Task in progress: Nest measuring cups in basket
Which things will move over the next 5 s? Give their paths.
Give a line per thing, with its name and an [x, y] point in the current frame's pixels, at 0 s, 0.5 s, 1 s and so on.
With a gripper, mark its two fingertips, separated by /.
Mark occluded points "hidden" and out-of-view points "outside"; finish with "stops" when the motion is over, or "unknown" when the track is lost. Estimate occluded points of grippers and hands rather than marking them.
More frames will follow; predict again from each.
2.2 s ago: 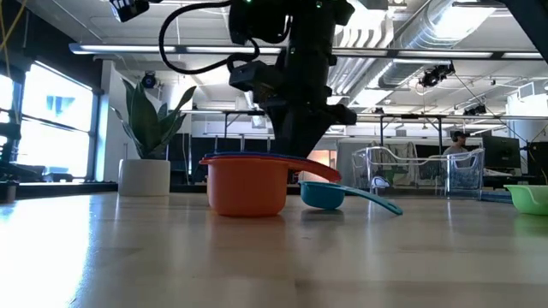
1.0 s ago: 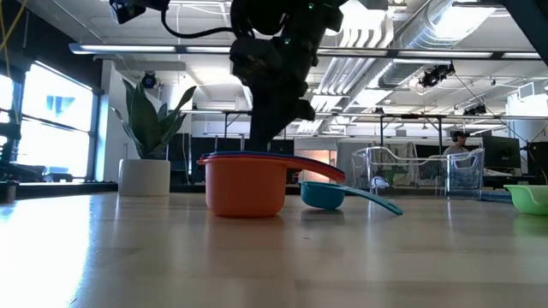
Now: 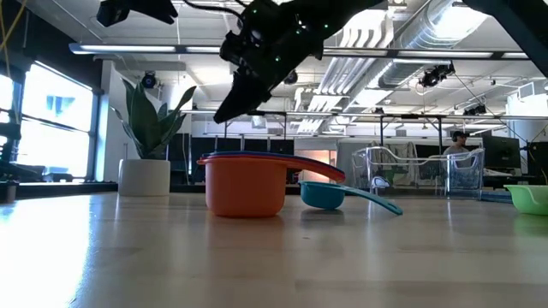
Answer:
yellow measuring cup: hidden hidden hidden hidden hidden [253, 182] [250, 139] [253, 129] [255, 136] [255, 155] [255, 165]
robot's right gripper: [215, 118]/[215, 120] [218, 153]/[218, 154] [225, 180]/[225, 179] [229, 183]/[228, 181] [232, 184]/[232, 184] [245, 171]/[245, 171] [255, 137]/[255, 137] [260, 125]/[260, 125] [262, 136]/[262, 136] [263, 137]/[265, 139] [277, 141]/[284, 145]

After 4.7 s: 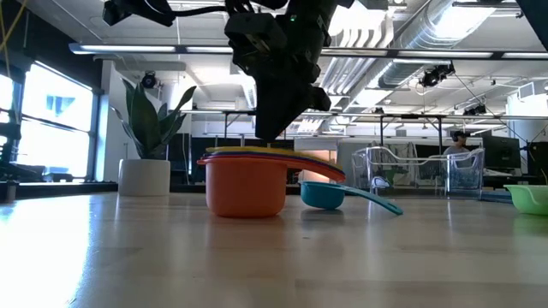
green measuring cup: [539, 199] [539, 199] [539, 199] [539, 199] [539, 199] [539, 199] [539, 199] [540, 199] [535, 193] [483, 157] [391, 93]
robot's left gripper: [172, 24]/[174, 20] [172, 23]/[173, 19] [171, 20]/[172, 17] [169, 18]/[170, 14] [169, 18]/[170, 14] [170, 18]/[170, 14] [170, 19]/[170, 15] [171, 20]/[171, 16] [171, 20]/[172, 17] [171, 20]/[172, 16] [165, 14]/[167, 9]
robot's right gripper: [261, 137]/[267, 140] [299, 139]/[306, 143] [346, 126]/[356, 128] [421, 120]/[430, 118] [449, 115]/[456, 112] [494, 128]/[505, 126] [510, 164]/[522, 161] [513, 190]/[532, 187] [517, 199]/[519, 198] [451, 151]/[452, 151] [374, 83]/[374, 83]

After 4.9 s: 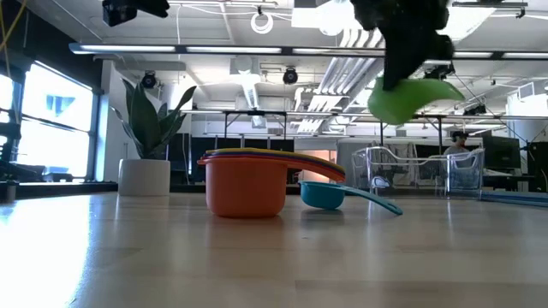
green measuring cup: [406, 98] [331, 76] [270, 69] [268, 118] [269, 136] [263, 149] [258, 160] stops
robot's left gripper: [167, 16]/[168, 11] [162, 11]/[164, 4] [162, 11]/[165, 5] [163, 12]/[166, 6] [165, 14]/[167, 8] [165, 14]/[167, 8] [155, 23]/[157, 18] [137, 15]/[137, 8] [83, 21]/[80, 14] [65, 44]/[63, 38] [69, 50]/[65, 37]
robot's right gripper: [387, 92]/[387, 92] [310, 39]/[310, 39] [263, 53]/[263, 53] [271, 111]/[271, 111] [274, 130]/[272, 130] [275, 134]/[268, 133] [289, 97]/[287, 98] [311, 78]/[314, 81] [341, 125]/[344, 126] [331, 155]/[335, 156] [327, 161]/[333, 164]

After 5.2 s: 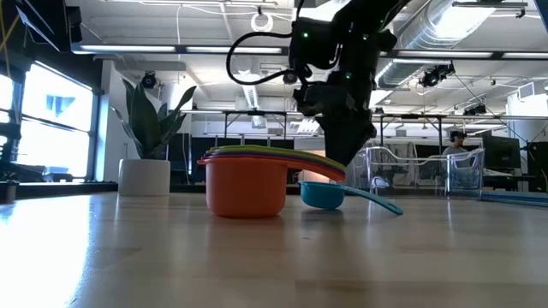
teal measuring cup: [335, 196] [335, 196] [331, 179] [318, 150] [277, 71] [271, 70] [271, 113] [267, 128] [262, 147] [260, 156] [260, 156]
robot's left gripper: [69, 50]/[65, 37] [71, 50]/[67, 37] [74, 51]/[71, 38] [74, 51]/[71, 38] [73, 51]/[73, 38] [71, 49]/[78, 37] [72, 49]/[79, 37] [72, 49]/[79, 37] [72, 50]/[79, 37] [72, 48]/[78, 35] outside
robot's right gripper: [330, 171]/[335, 173] [324, 185]/[330, 187] [328, 193]/[329, 193] [314, 152]/[314, 152] [267, 74]/[267, 74] [253, 65]/[253, 65] [253, 112]/[253, 112] [245, 123]/[245, 123] [246, 126]/[244, 127] [257, 123]/[253, 126] [268, 46]/[265, 52]

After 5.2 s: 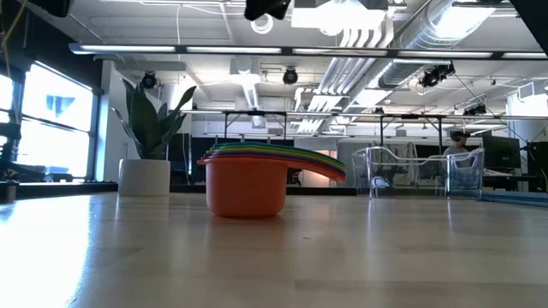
dark purple measuring cup: hidden hidden hidden hidden hidden hidden [91, 111] [173, 105] [254, 98] [269, 112] [266, 132]
robot's left gripper: outside outside outside outside outside outside [135, 122]/[136, 122] [233, 93]/[233, 93] [240, 114]/[240, 113] [239, 125]/[240, 124] [240, 139]/[241, 138]
robot's right gripper: [254, 11]/[253, 20] [258, 7]/[260, 16] outside/[263, 7] outside/[266, 0] outside/[263, 4] outside/[261, 2] outside [275, 7]/[279, 12] [279, 15]/[284, 19] [282, 16]/[287, 20] [284, 17]/[288, 21]

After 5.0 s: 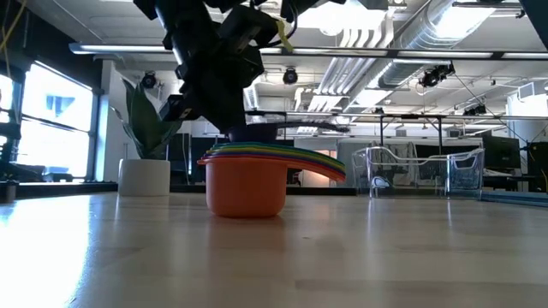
dark purple measuring cup: [266, 132] [265, 150] stops
robot's left gripper: [240, 139]/[241, 138] [235, 144]/[242, 138] [229, 134]/[236, 127] [196, 35]/[199, 25] outside [139, 10]/outside [134, 45]/[128, 37] [124, 60]/[118, 54] [121, 62]/[114, 56] [102, 53]/[91, 45] [104, 54]/[93, 46]
robot's right gripper: [284, 17]/[288, 21] [285, 18]/[289, 21] [291, 21]/[295, 24] [299, 22]/[302, 25] [298, 8]/[303, 12] outside outside outside outside outside outside

